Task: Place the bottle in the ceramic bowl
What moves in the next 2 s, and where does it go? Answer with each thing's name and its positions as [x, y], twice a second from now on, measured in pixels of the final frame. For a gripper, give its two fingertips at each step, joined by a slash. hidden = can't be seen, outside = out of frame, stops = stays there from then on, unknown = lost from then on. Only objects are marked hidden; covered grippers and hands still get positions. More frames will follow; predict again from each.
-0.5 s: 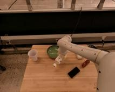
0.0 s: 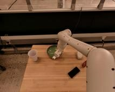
small white bottle: [57, 54] [55, 51] [56, 50] [57, 48] [58, 47]
robot's right gripper: [60, 51]/[59, 50] [59, 49]/[56, 47] [59, 49]/[51, 44] [60, 48]/[51, 43] [60, 48]/[51, 43]

